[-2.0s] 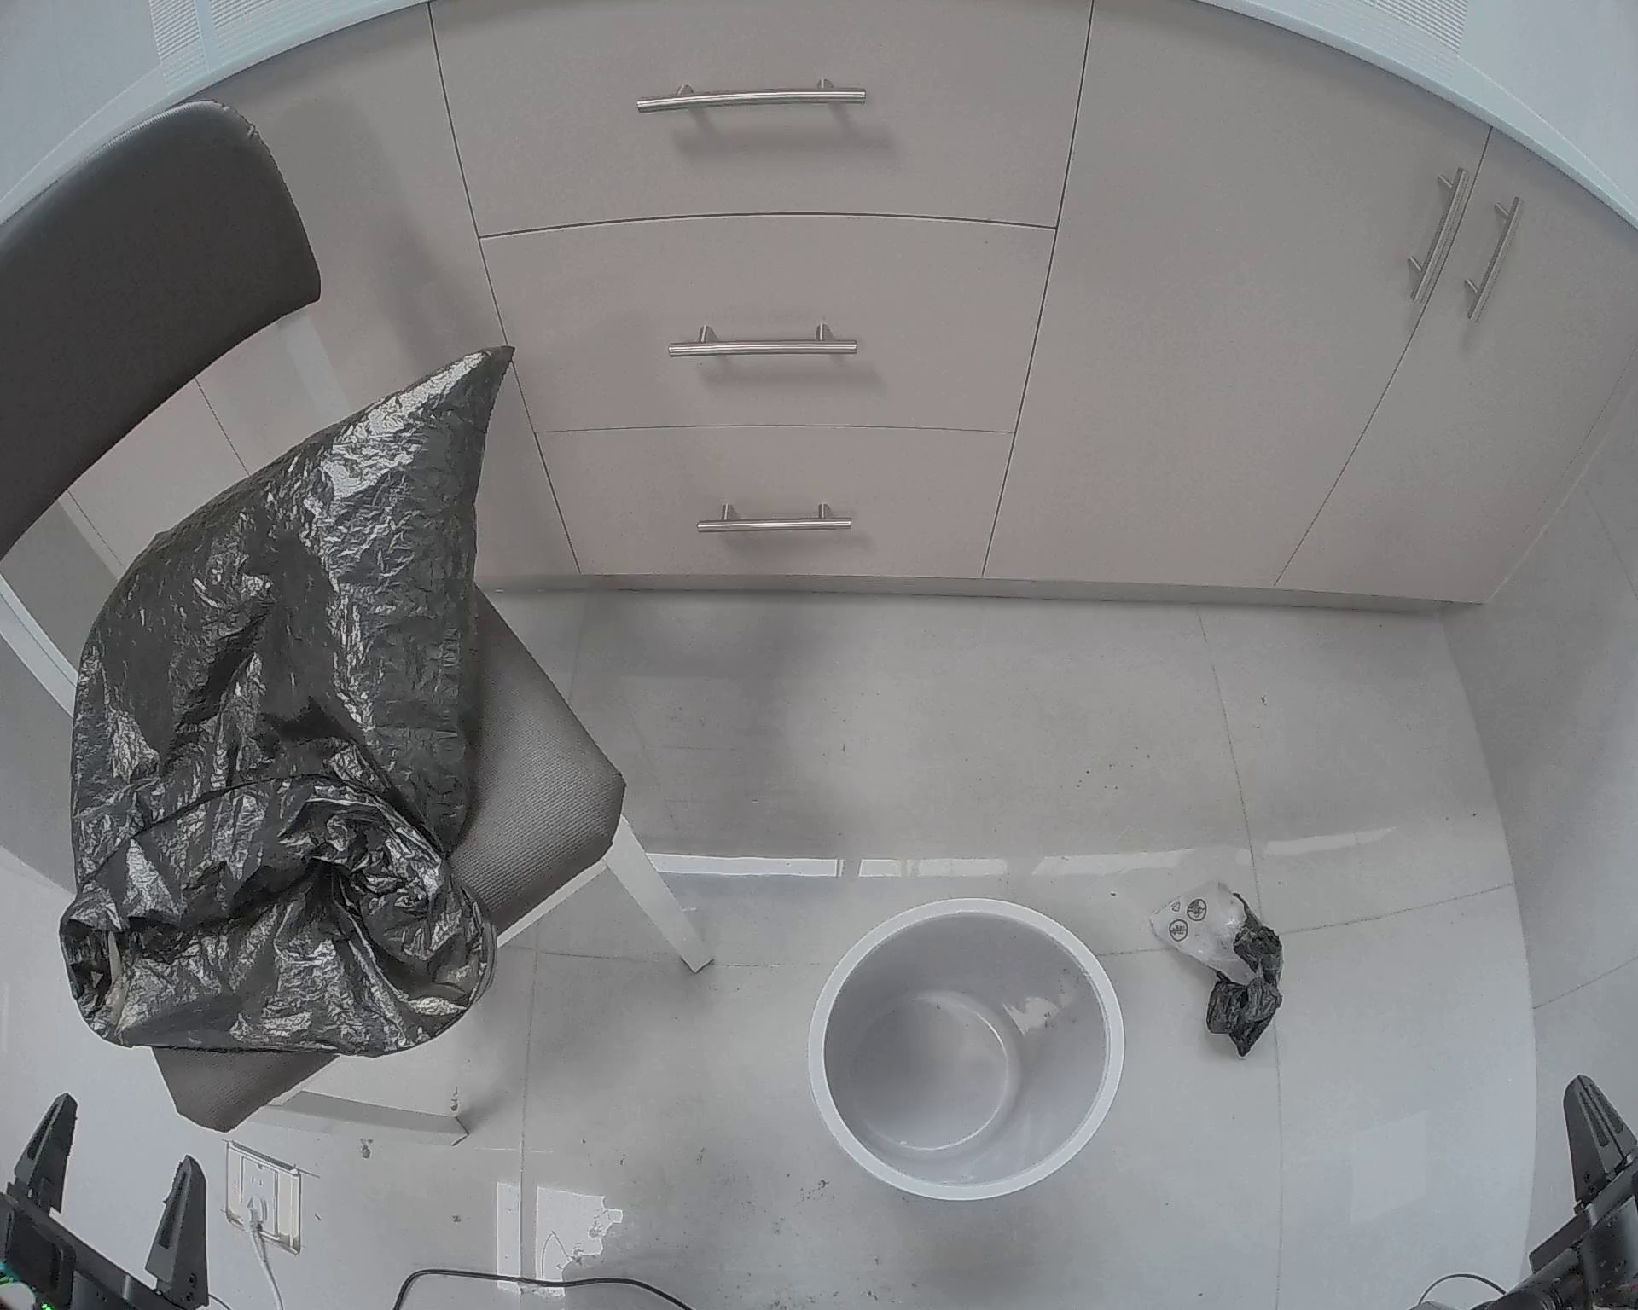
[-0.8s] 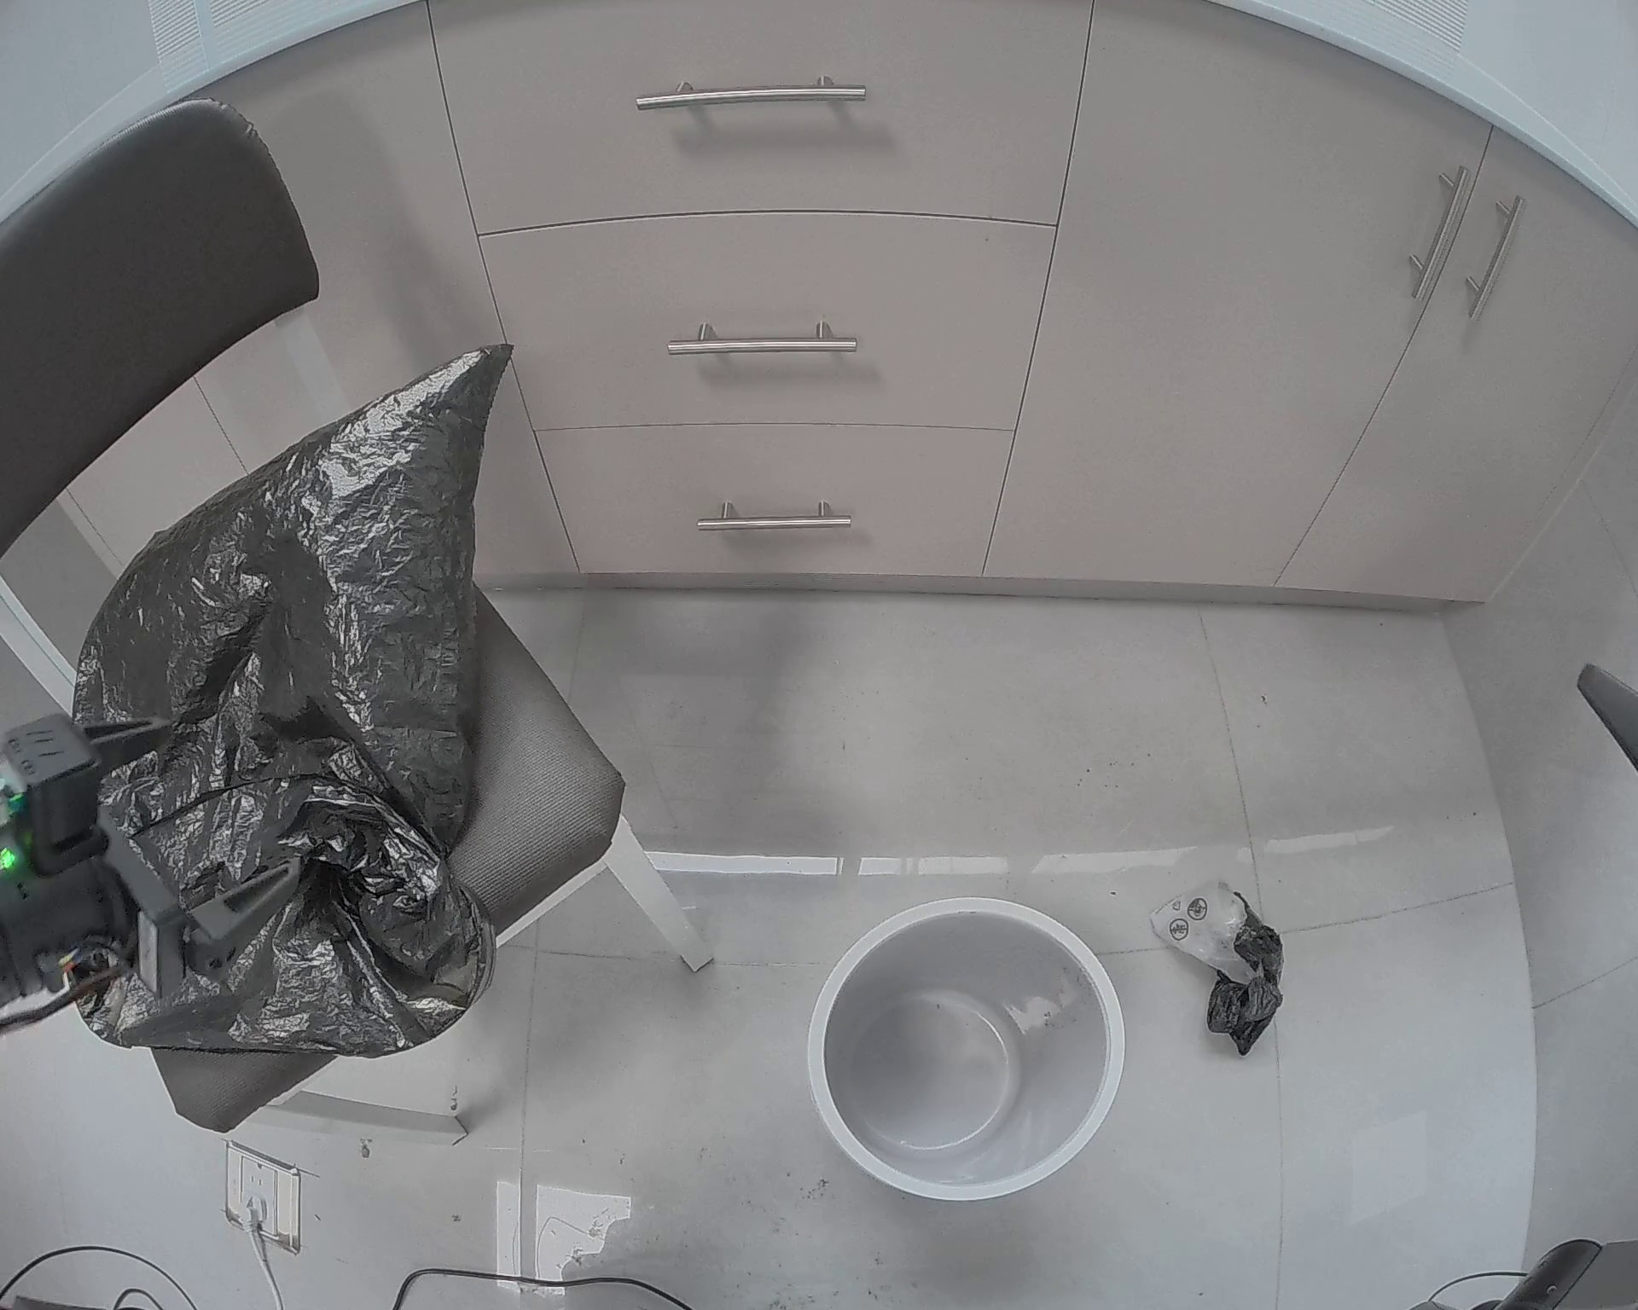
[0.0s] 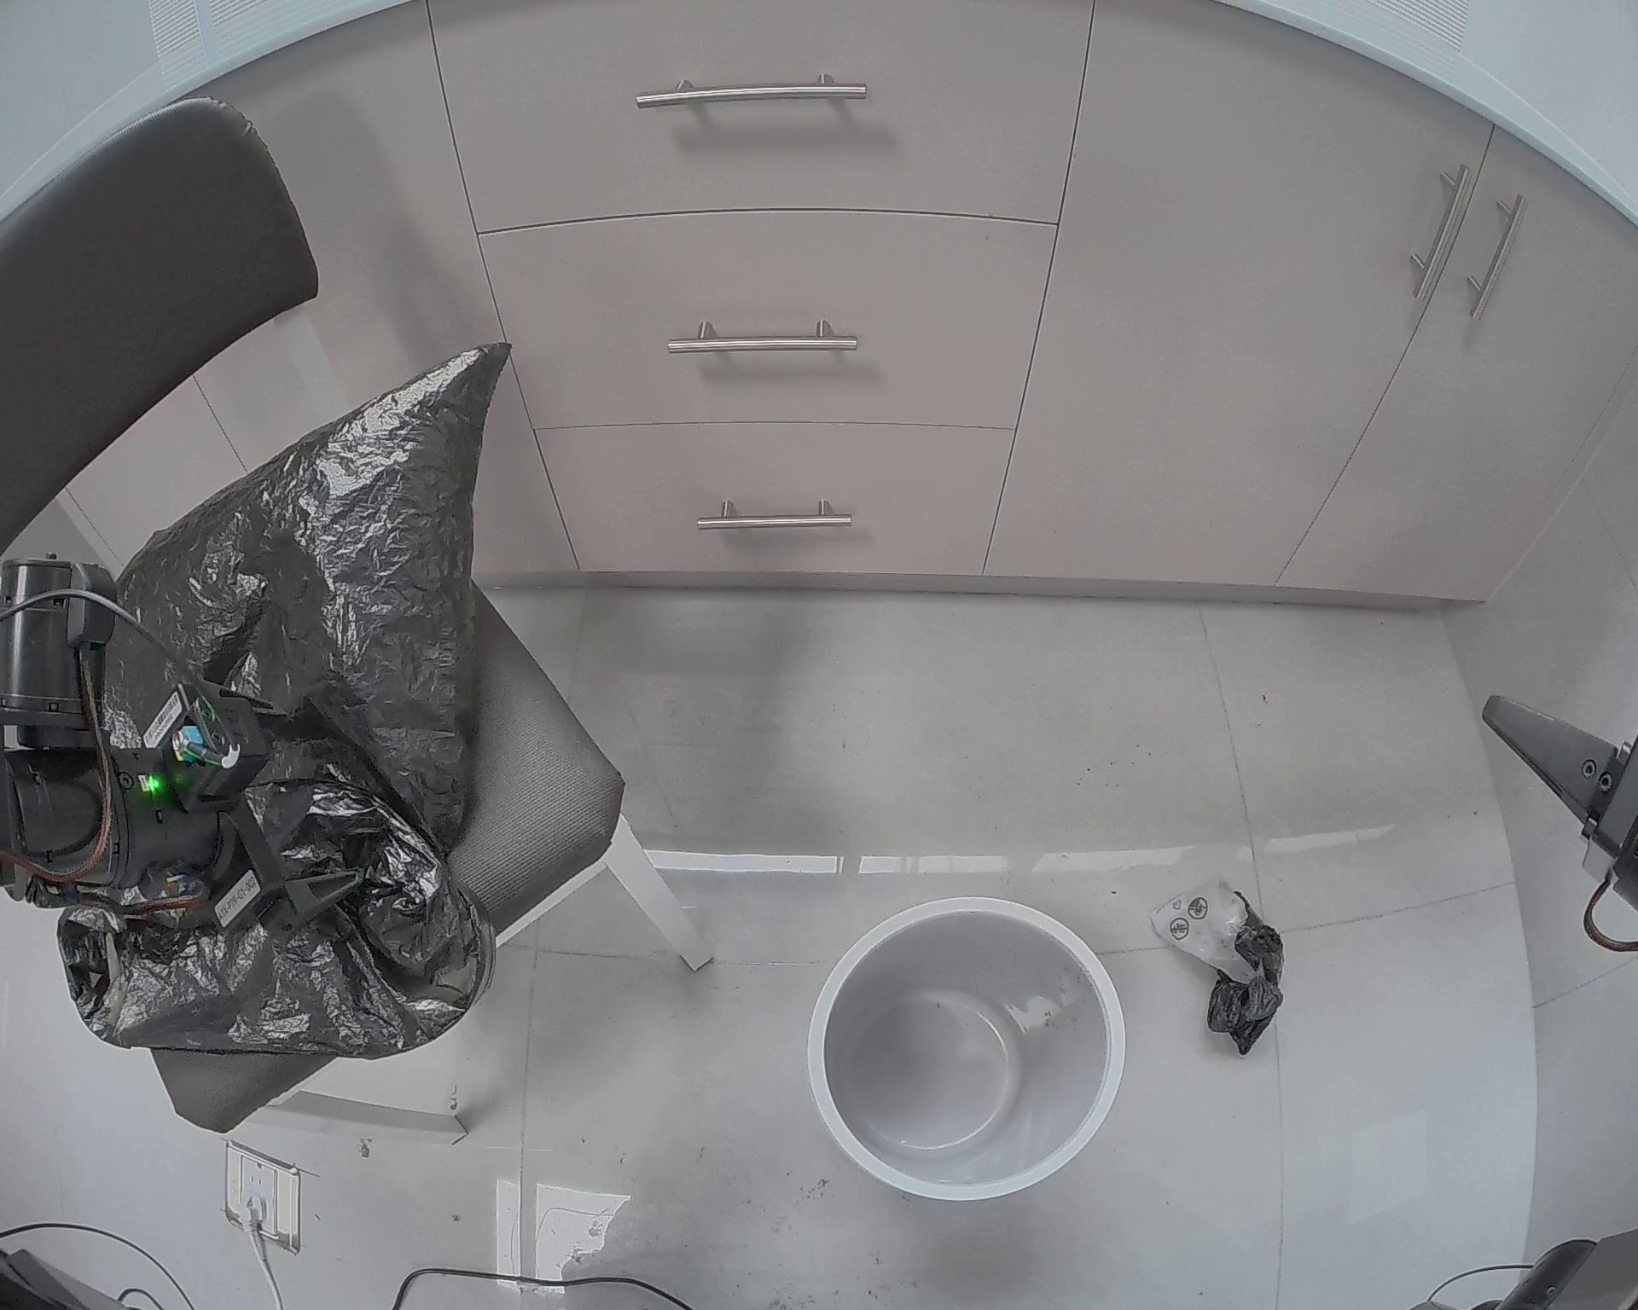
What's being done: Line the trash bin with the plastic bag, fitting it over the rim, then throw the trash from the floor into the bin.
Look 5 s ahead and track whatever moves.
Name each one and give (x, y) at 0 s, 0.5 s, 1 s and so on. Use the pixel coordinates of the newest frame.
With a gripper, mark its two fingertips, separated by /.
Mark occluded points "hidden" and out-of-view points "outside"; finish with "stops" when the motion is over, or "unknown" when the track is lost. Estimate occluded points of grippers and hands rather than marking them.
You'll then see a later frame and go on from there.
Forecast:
black plastic bag: (287, 742) (284, 742) (282, 739) (299, 725) (335, 714) (443, 706) (618, 693) (677, 705) (670, 697) (672, 684) (795, 719)
robot's left gripper: (279, 725)/(354, 875) (281, 740)/(354, 885) (326, 823)/(329, 830) (349, 769)/(353, 775) (324, 672)/(330, 670) (523, 633)/(529, 627) (661, 589)/(668, 582) (718, 617)/(726, 609) (683, 625)/(691, 617) (670, 670)/(678, 663) (743, 770)/(752, 769)
robot's right gripper: (1496, 697)/(1497, 699) (1489, 702)/(1490, 704) (1491, 702)/(1491, 704) (1496, 704)/(1497, 707) (1445, 852)/(1446, 851) (1281, 1071)/(1329, 1007) (1129, 998)/(1239, 887) (901, 923)/(1049, 834) (797, 925)/(938, 835) (847, 858)/(853, 854) (1077, 858)/(1082, 854)

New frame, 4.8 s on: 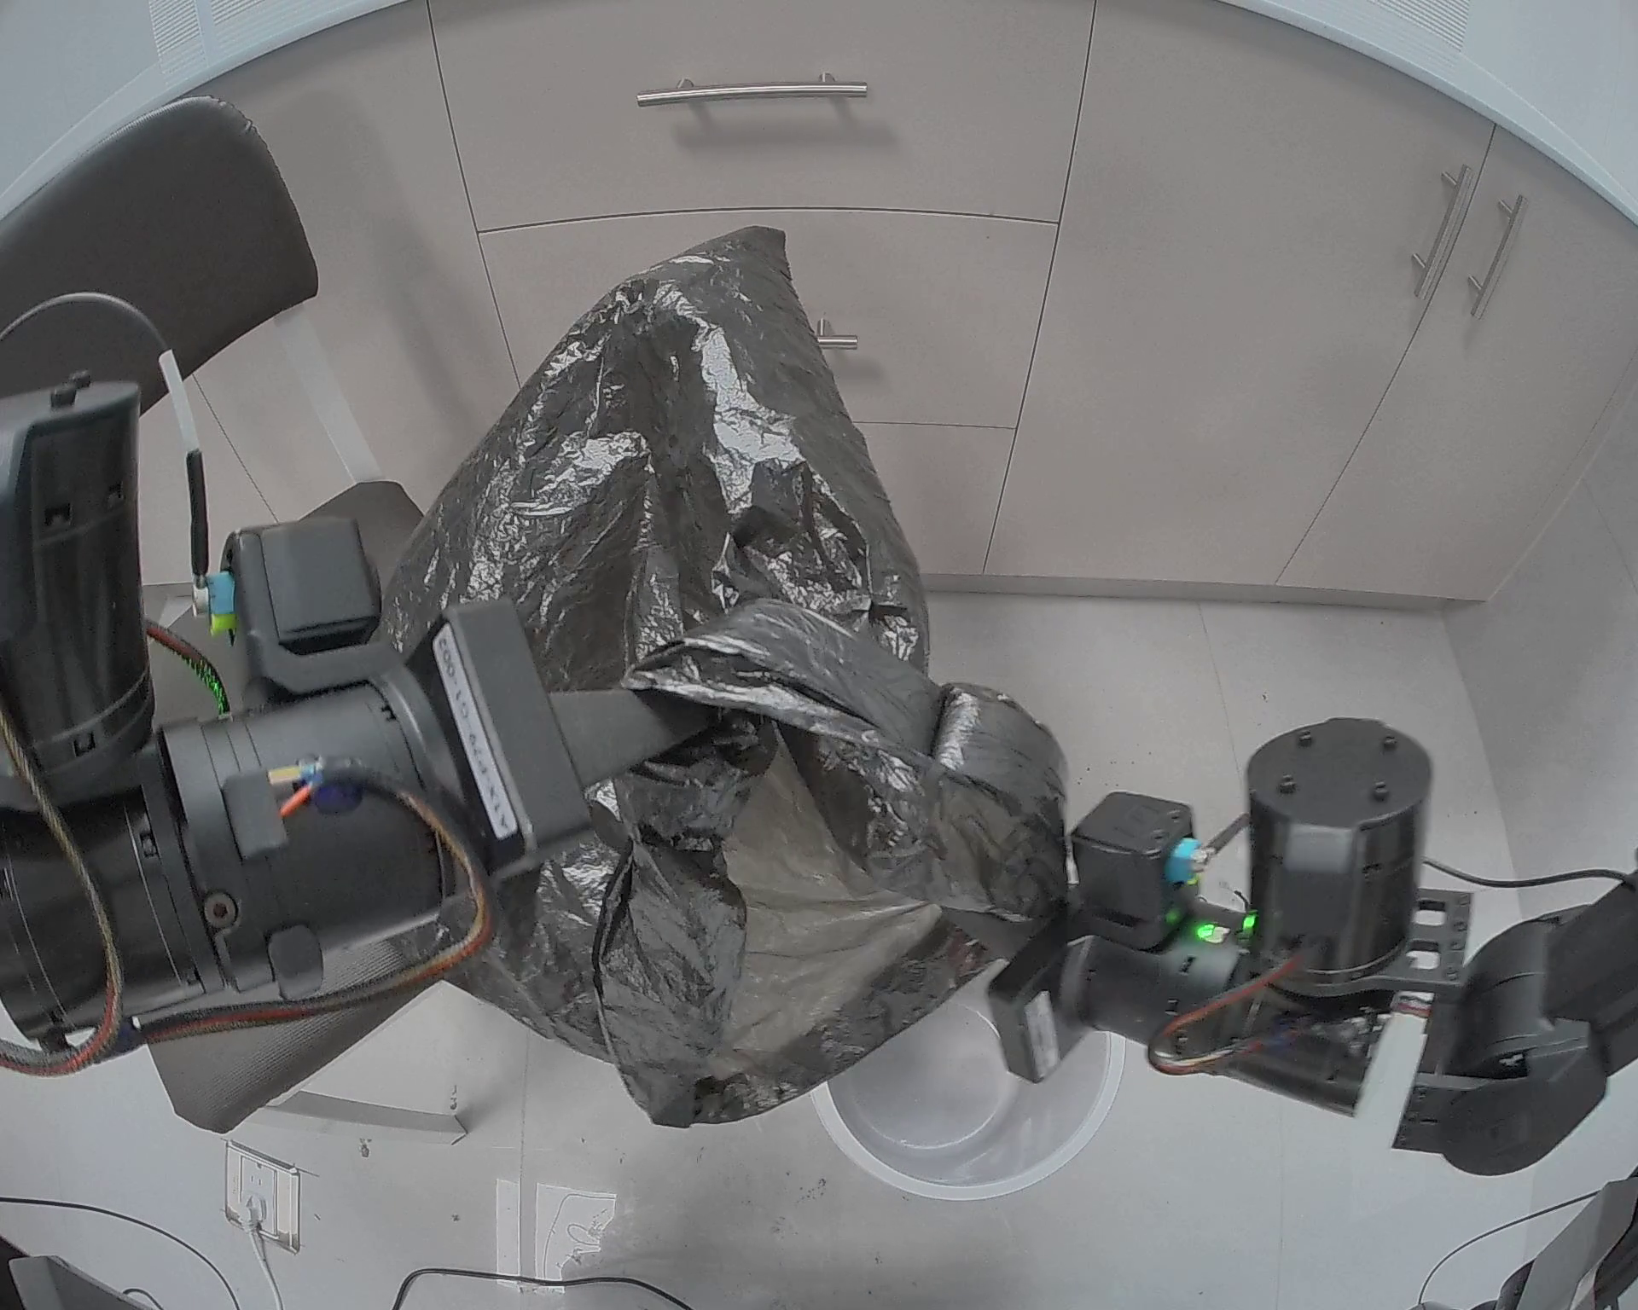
black plastic bag: (714, 704) (916, 742) (1055, 806) (1073, 763) (1095, 746) (1137, 831) (1160, 891) (1142, 947) (1067, 921) (1030, 940) (993, 959)
robot's left gripper: (696, 725)/(704, 721) (822, 845)/(832, 847) (891, 895)/(902, 897) (955, 869)/(967, 870) (952, 876)/(965, 877) (991, 928)/(1002, 929) (1031, 1001)/(1042, 1002) (977, 1004)/(986, 1005) (961, 987)/(969, 987) (928, 1061)/(935, 1062) (892, 1114)/(898, 1115)
robot's right gripper: (944, 883)/(950, 879) (1265, 861)/(1269, 856) (1445, 855)/(1447, 848) (1523, 715)/(1524, 710) (1529, 710)/(1531, 705) (1524, 767)/(1527, 762) (1519, 810)/(1522, 805) (1455, 825)/(1459, 820) (1332, 832)/(1336, 828) (1256, 966)/(1261, 963) (1186, 1009)/(1190, 1006)

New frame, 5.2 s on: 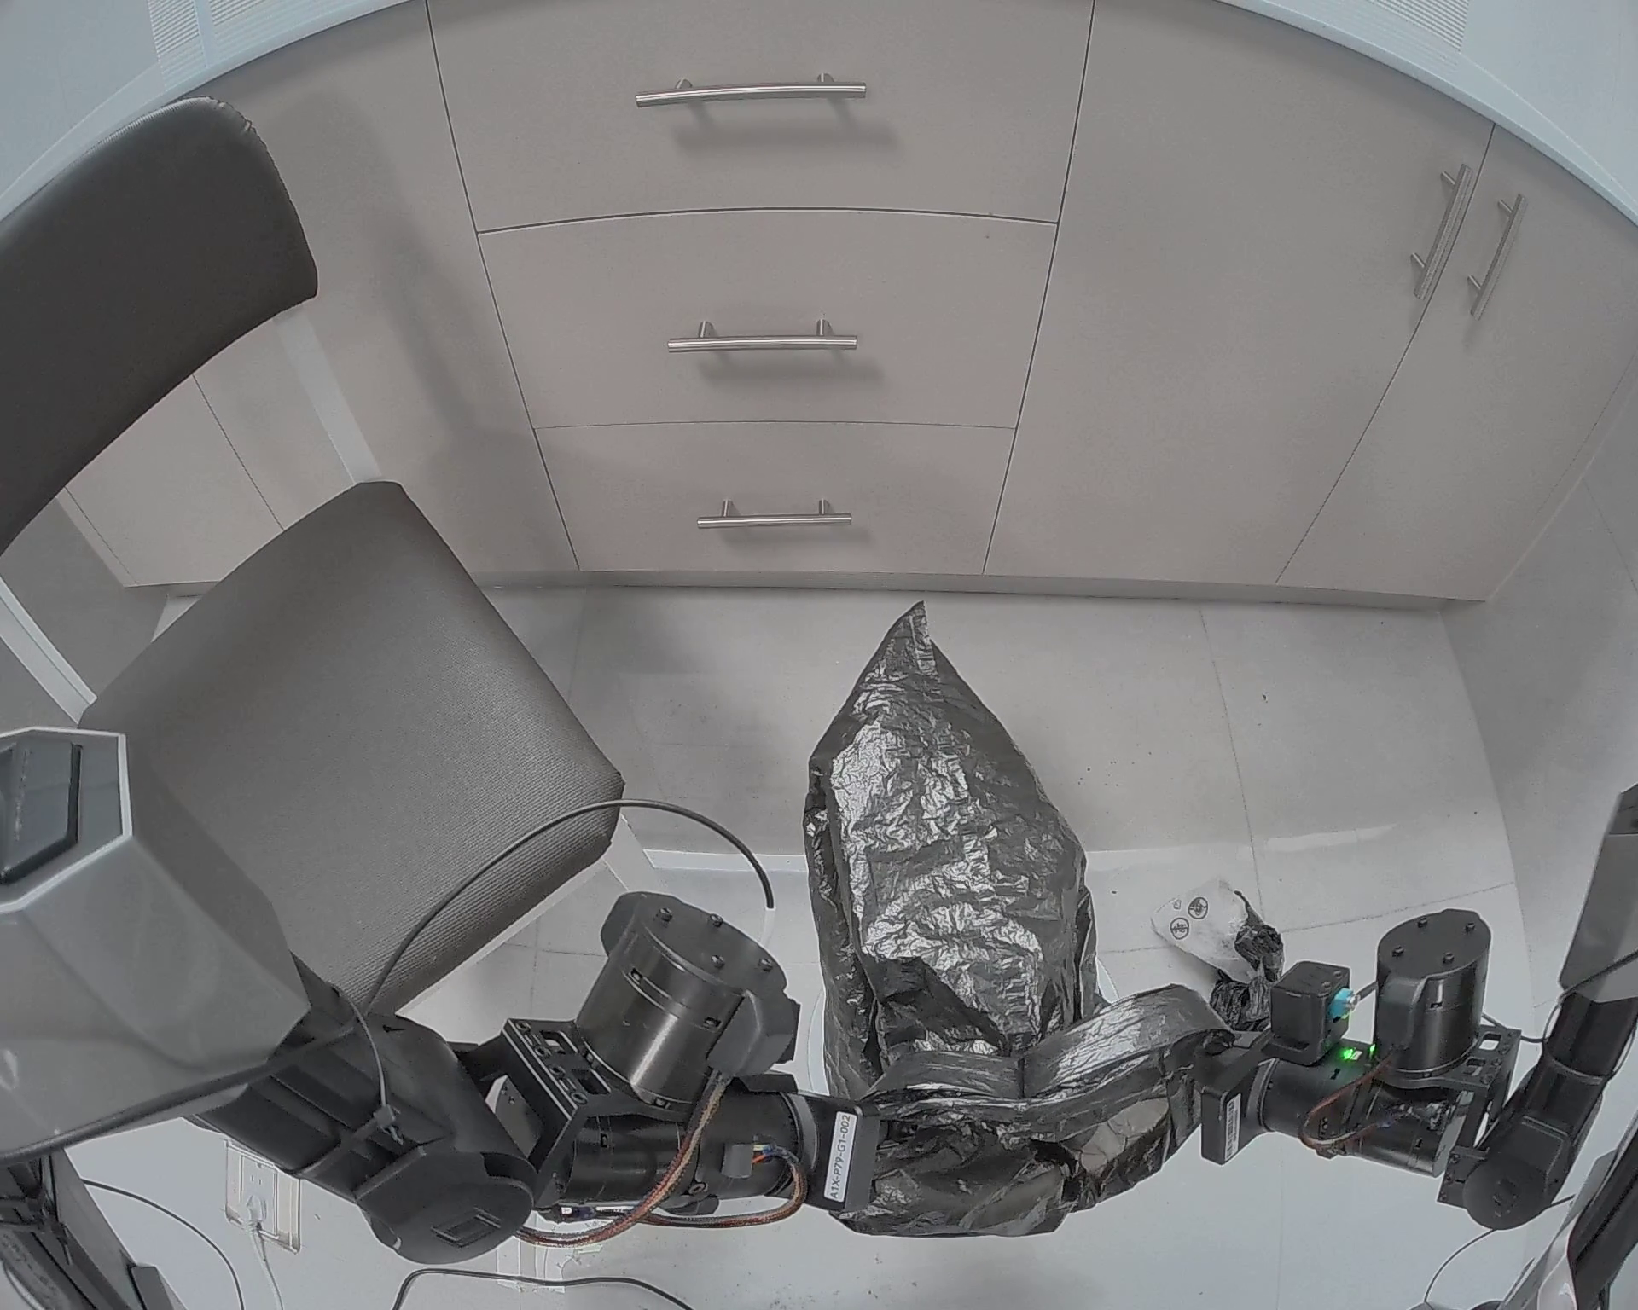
black plastic bag: (978, 967) (962, 981) (959, 987) (950, 1003) (950, 1003) (954, 1003) (957, 1003) (958, 1006) (963, 1023) (969, 1049) (974, 1075)
robot's left gripper: (876, 1131)/(883, 1133) (845, 1173)/(851, 1175) (826, 1185)/(831, 1188) (831, 1204)/(836, 1206) (831, 1204)/(837, 1207) (829, 1204)/(834, 1206) (830, 1201)/(835, 1203) (832, 1198)/(837, 1200) stops
robot's right gripper: (1168, 1037)/(1172, 1034) (1116, 1107)/(1120, 1104) (1118, 1116)/(1122, 1113) (1109, 1131)/(1131, 1116) (1053, 1146)/(1159, 1070) (967, 958)/(1104, 888) (866, 692)/(1015, 658) (842, 786)/(976, 747) (884, 860)/(981, 830) (944, 967)/(950, 965) (937, 1045)/(942, 1044)

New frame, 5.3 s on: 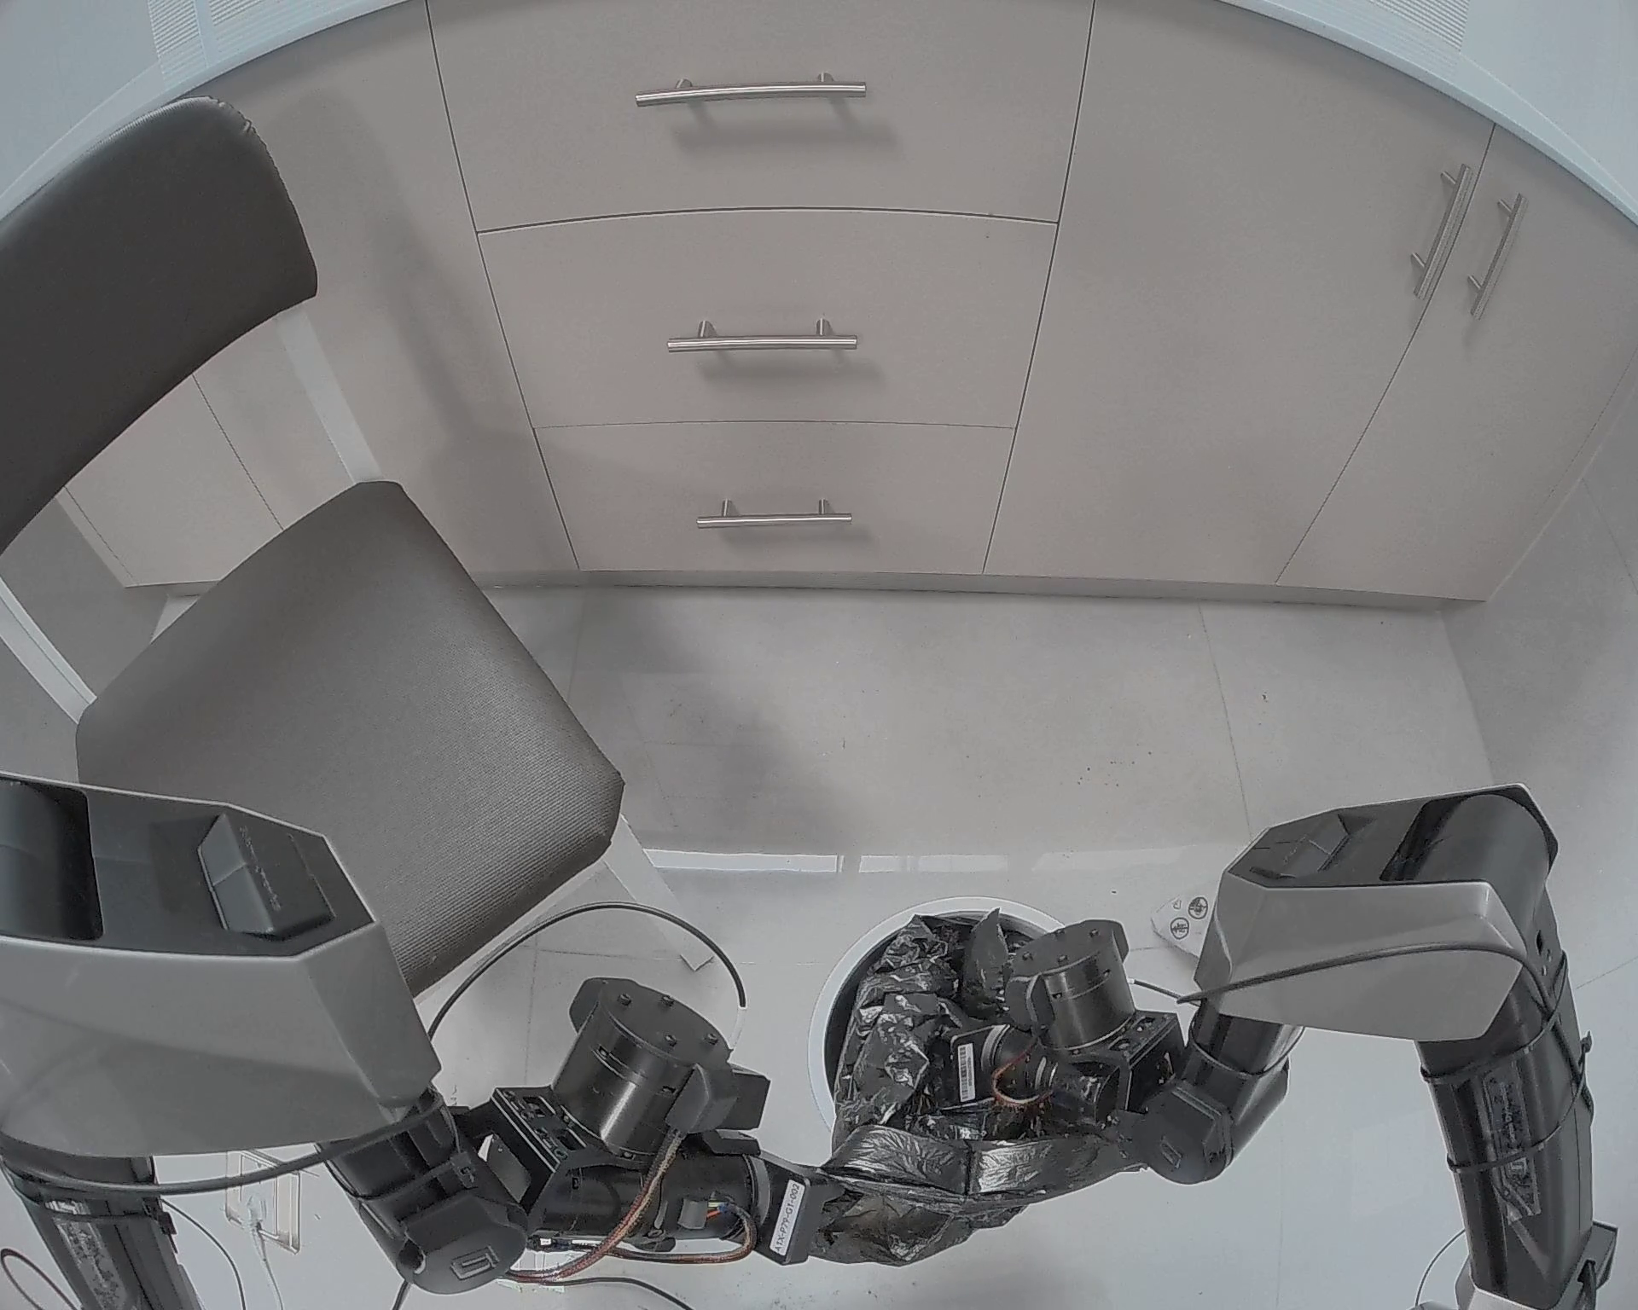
black plastic bag: (978, 1090) (980, 1087) (982, 1084) (983, 1082) (981, 1079) (978, 1075) (980, 1075) (980, 1075) (979, 1067) (976, 1057) (972, 1045)
robot's left gripper: (836, 1185)/(842, 1187) (842, 1178)/(847, 1180) (850, 1151)/(855, 1153) (848, 1144)/(854, 1146) (852, 1072)/(858, 1072) (858, 1055)/(863, 1055) (850, 1039)/(855, 1039) (847, 1028)/(852, 1028) (860, 1003)/(865, 1003) (854, 983)/(859, 982) (843, 962)/(848, 962)
robot's right gripper: (960, 1017)/(965, 1015) (978, 1001)/(984, 999) (931, 983)/(1042, 961) (978, 902)/(1102, 888) (1088, 1104)/(1220, 1041) (1008, 1098)/(1144, 1037) (1018, 1068)/(1146, 1015) (1013, 983)/(1136, 950) (1006, 924)/(1125, 904) (1015, 902)/(1129, 890) (1017, 881)/(1128, 873)

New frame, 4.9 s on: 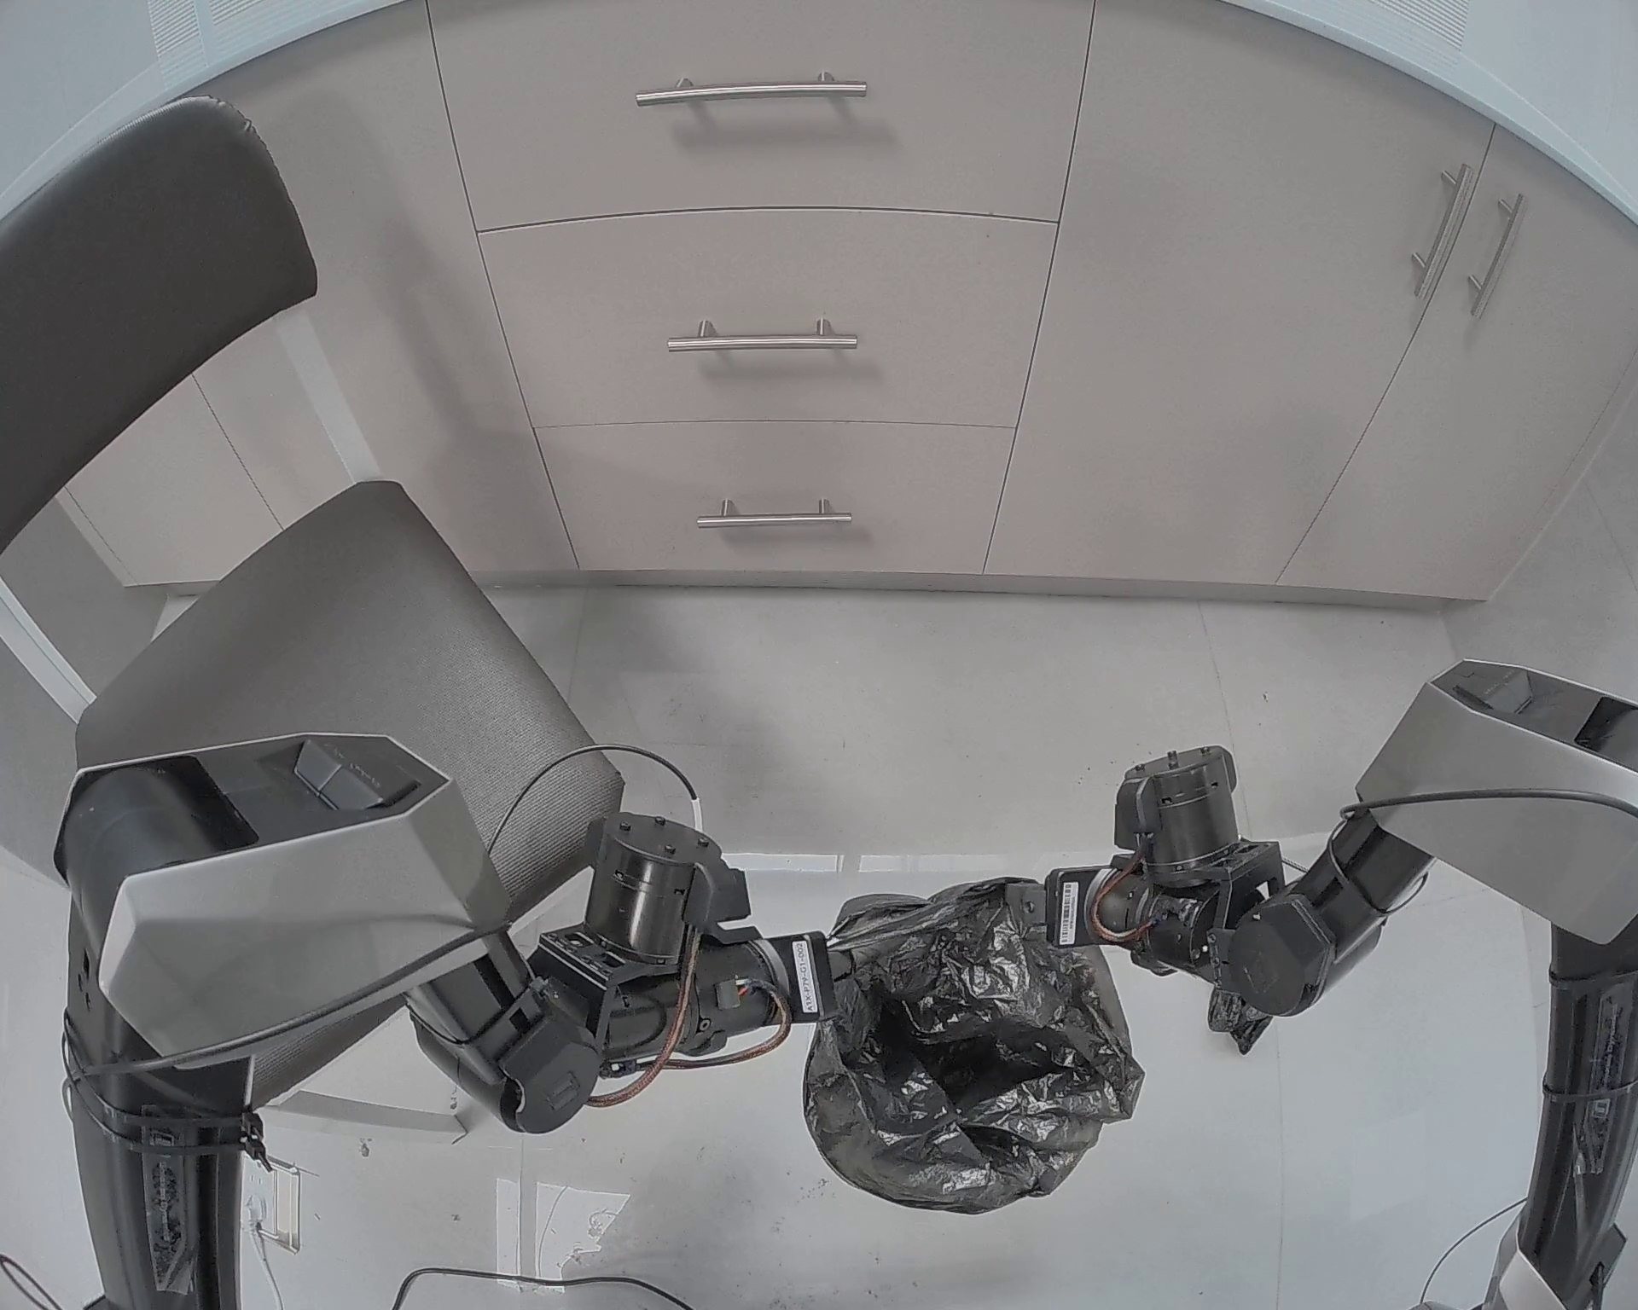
robot's left gripper: (842, 966)/(847, 965) (839, 950)/(844, 950) (830, 947)/(835, 946) (795, 935)/(800, 934) (793, 951)/(798, 950) (736, 950)/(849, 943) (709, 955)/(824, 951) (690, 967)/(805, 967) (717, 995)/(835, 1006) stops
robot's right gripper: (1017, 882)/(1128, 874) (1009, 869)/(1117, 863) (1013, 859)/(1119, 855) (1004, 858)/(1109, 855) (1003, 863)/(1108, 859) (1003, 861)/(1107, 858) (1000, 854)/(1104, 852) (999, 865)/(1102, 862) (1005, 853)/(1109, 850) (947, 909)/(1059, 880) (921, 918)/(1031, 880)

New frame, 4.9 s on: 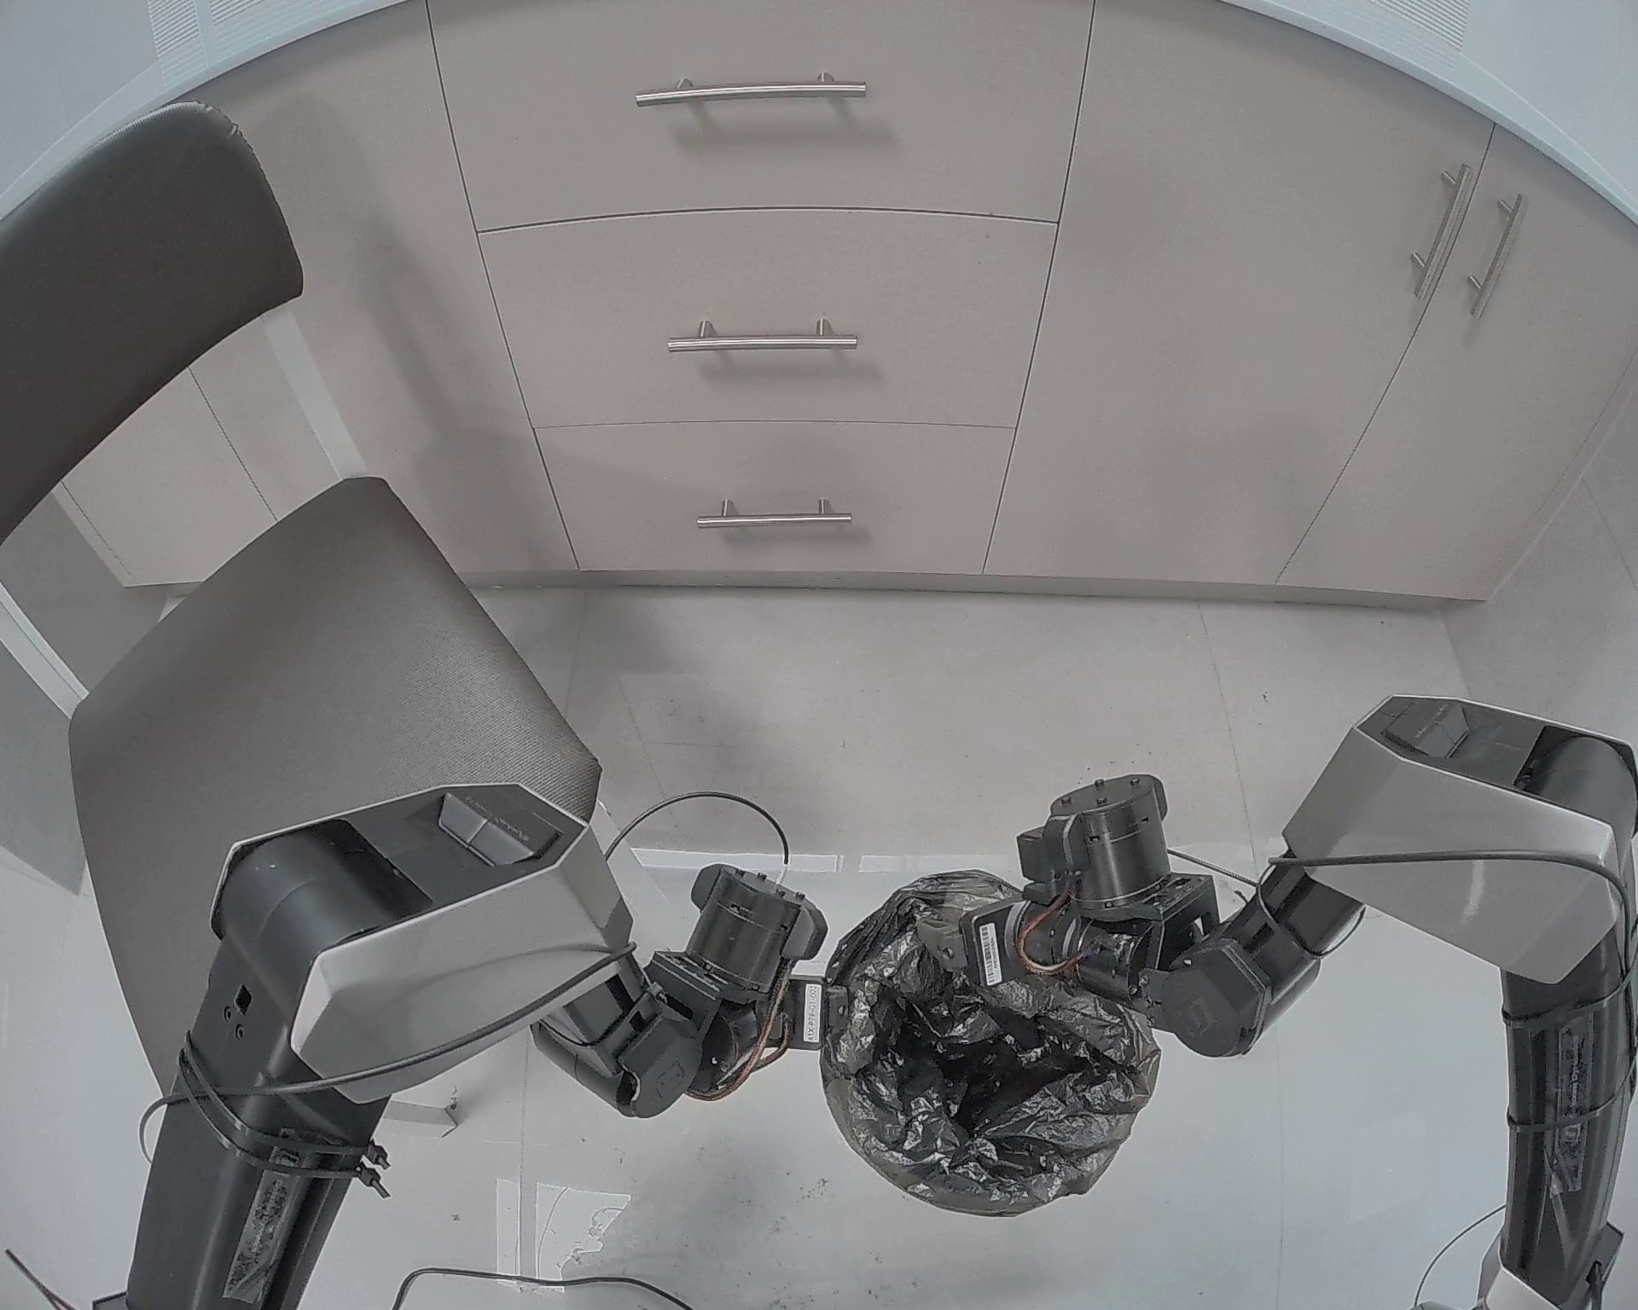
robot's left gripper: (719, 989)/(837, 998) (718, 990)/(836, 999) (719, 989)/(837, 998) (719, 981)/(839, 981) (723, 902)/(855, 883) (597, 745)/(768, 716) (98, 679)/(226, 656) outside outside/(4, 1047) (18, 1085)/(129, 1117) (45, 1105)/(132, 1118)
robot's right gripper: (926, 917)/(1037, 879) (957, 891)/(1064, 861) (978, 900)/(1081, 873) (994, 893)/(1097, 869) (1036, 831)/(1154, 806) (1188, 780)/(1305, 766) (1291, 750)/(1397, 752) (1316, 745)/(1416, 760) (1311, 746)/(1410, 764) (1265, 761)/(1363, 777) (1242, 782)/(1331, 800)

